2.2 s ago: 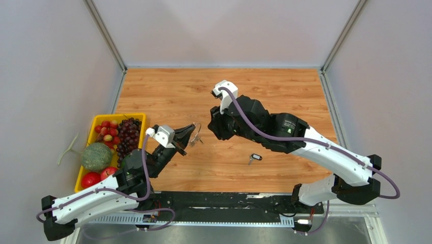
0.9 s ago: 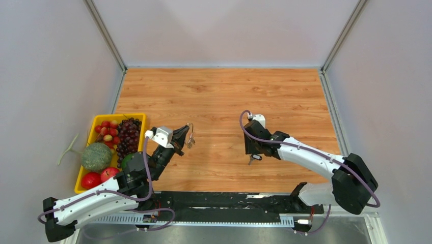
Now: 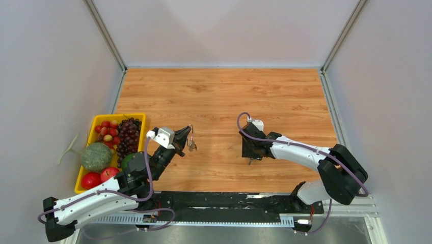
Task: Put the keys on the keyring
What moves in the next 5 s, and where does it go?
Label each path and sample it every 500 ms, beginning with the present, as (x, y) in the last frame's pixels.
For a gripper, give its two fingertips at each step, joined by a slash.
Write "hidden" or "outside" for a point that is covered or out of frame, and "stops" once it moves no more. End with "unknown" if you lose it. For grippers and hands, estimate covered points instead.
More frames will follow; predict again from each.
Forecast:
robot's right gripper: (244, 154)/(251, 154) (245, 154)/(249, 154) (242, 155)/(242, 155) (237, 152)/(247, 150) (236, 155)/(248, 153) (240, 154)/(244, 153) (238, 154)/(242, 153) stops

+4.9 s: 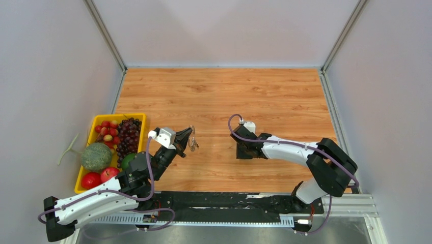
metal keyring with keys: (193, 139) (192, 139) (193, 139) (194, 140) (197, 143) (199, 145) (200, 146) stops
key with black tag: hidden hidden hidden (233, 147) (224, 150) (213, 149) (205, 147) stops
robot's left gripper: (191, 128)/(191, 128) (191, 128)/(191, 128) (192, 129)/(192, 129) (193, 130)/(193, 130) (197, 133)/(197, 133) (198, 136)/(198, 136) (198, 137)/(198, 137) stops
robot's right gripper: (238, 156)/(241, 156) (238, 153)/(239, 153) (238, 149)/(238, 149) (233, 144)/(233, 144) (225, 149)/(225, 149) (213, 144)/(213, 144) (205, 144)/(205, 144) (203, 143)/(203, 143) stops

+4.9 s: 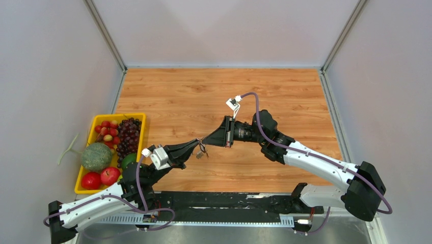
robot's right gripper: (202, 140)/(202, 140) (202, 139)/(202, 139) (199, 140)/(199, 140) (198, 140)/(198, 140) (198, 140)/(198, 140) (199, 140)/(199, 140) (200, 142)/(202, 141) (202, 131)/(205, 127) (195, 137)/(200, 132) (194, 141)/(198, 136) (196, 137)/(196, 137)

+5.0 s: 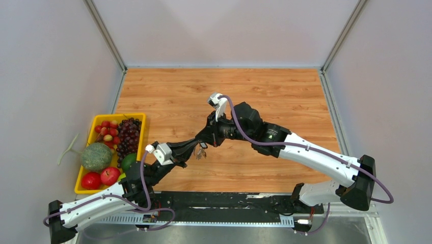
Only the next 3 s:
metal keyring with keys: (200, 150) (203, 148) (211, 145) (219, 143) (216, 140) (218, 134) (219, 133)
key with black tag: (203, 147) (205, 145) (213, 143) (220, 149) (223, 147) (226, 136) (226, 136)
robot's left gripper: (199, 139)/(199, 139) (196, 136)/(199, 139) (192, 133)/(196, 137) (192, 132)/(196, 136) (192, 132)/(197, 136) (193, 132)/(198, 136) (186, 128)/(200, 138)
robot's right gripper: (196, 137)/(196, 137) (201, 131)/(201, 131) (212, 129)/(212, 129) (224, 131)/(224, 131) (225, 129)/(225, 129) (223, 123)/(234, 122) (228, 110)/(246, 109)

